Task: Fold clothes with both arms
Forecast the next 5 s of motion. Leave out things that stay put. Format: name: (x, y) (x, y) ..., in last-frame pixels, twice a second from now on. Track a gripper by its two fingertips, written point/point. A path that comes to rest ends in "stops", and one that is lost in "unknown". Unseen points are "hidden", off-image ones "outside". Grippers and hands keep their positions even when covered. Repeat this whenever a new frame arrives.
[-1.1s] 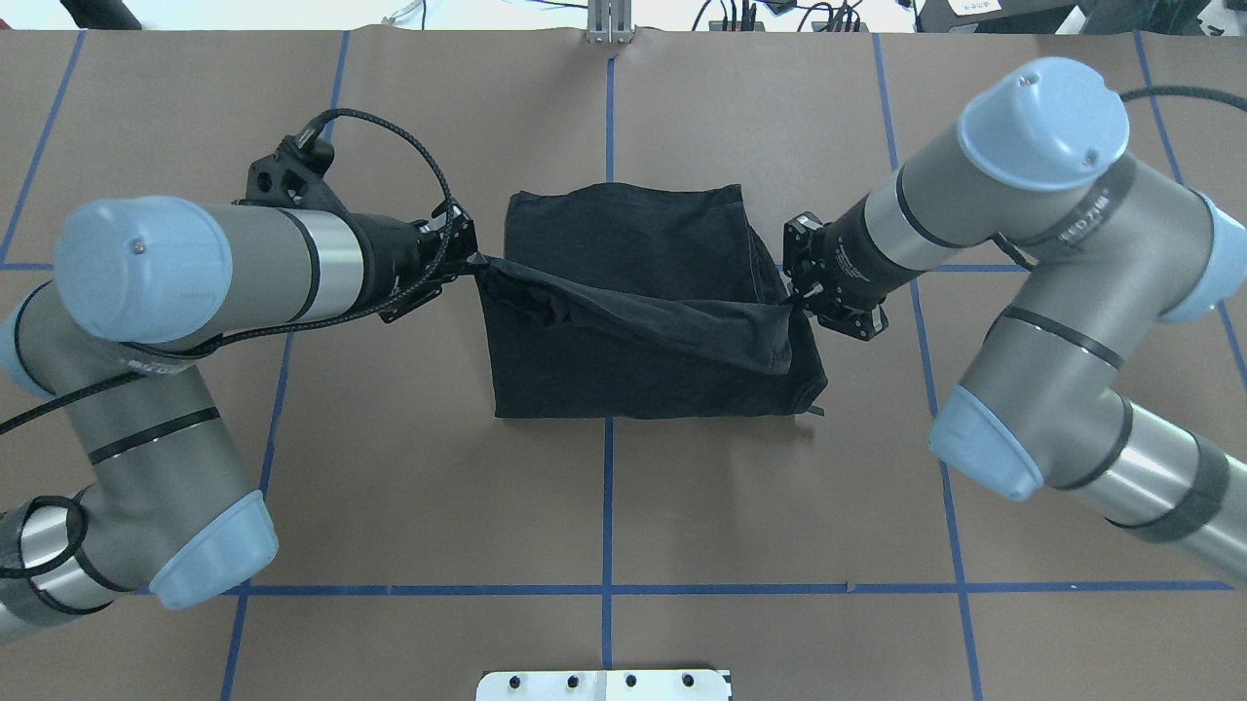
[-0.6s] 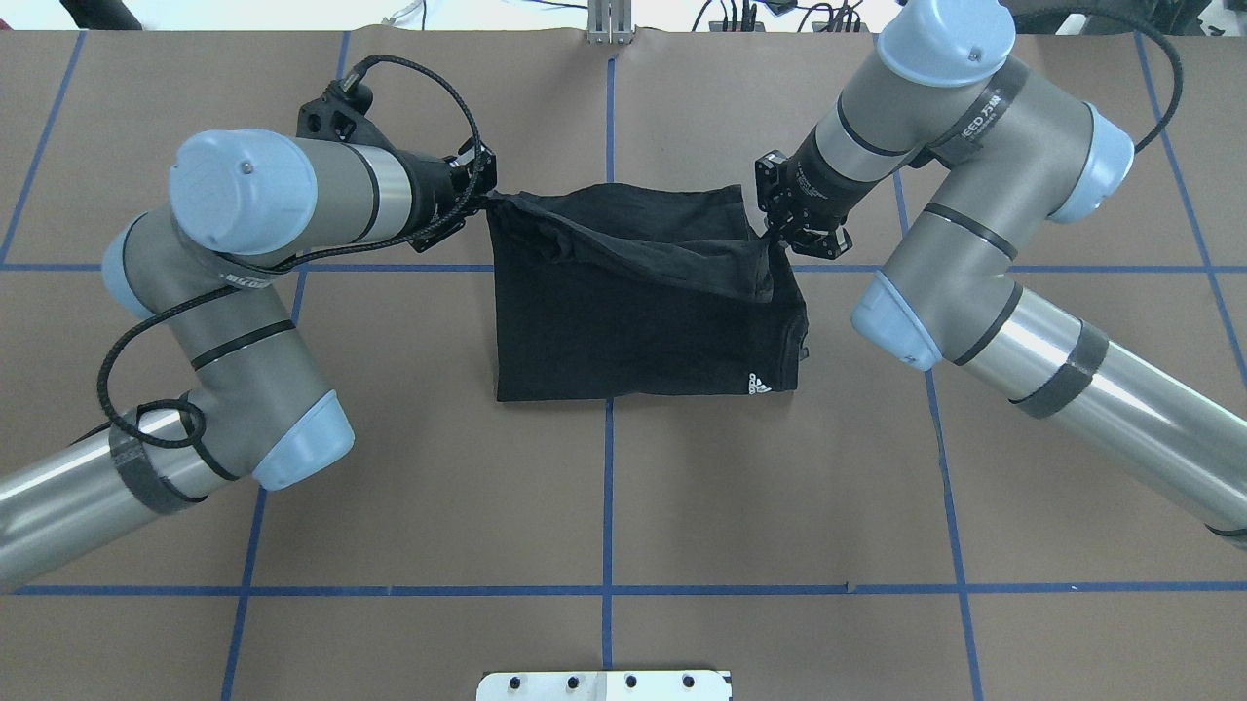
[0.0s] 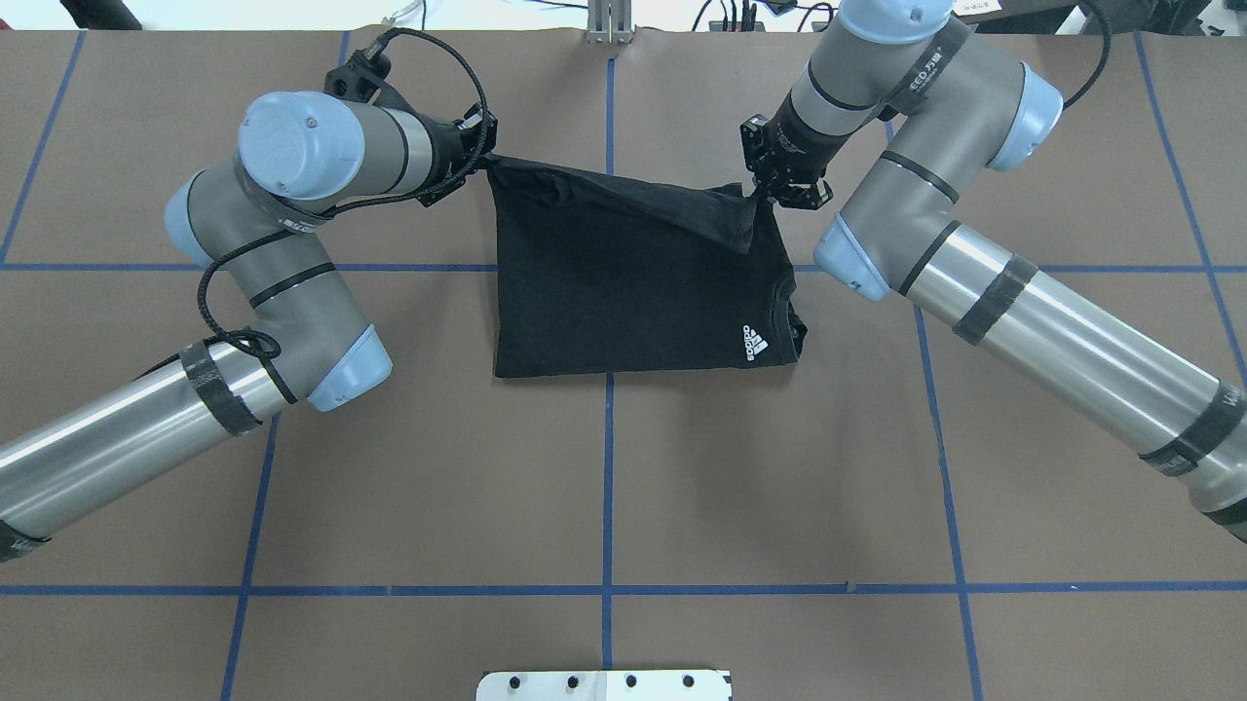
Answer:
robot's left gripper: (488, 159)/(488, 158) (472, 112)/(478, 105) (443, 102)/(479, 57) (416, 120)/(466, 71) (309, 134)/(377, 120) (110, 101)/(180, 129) outside outside outside outside outside
robot's right gripper: (759, 201)/(761, 203) (740, 149)/(753, 163) (725, 90)/(770, 139) (742, 97)/(790, 151) (894, 116)/(955, 156) (1120, 136)/(1187, 157) outside outside outside outside outside

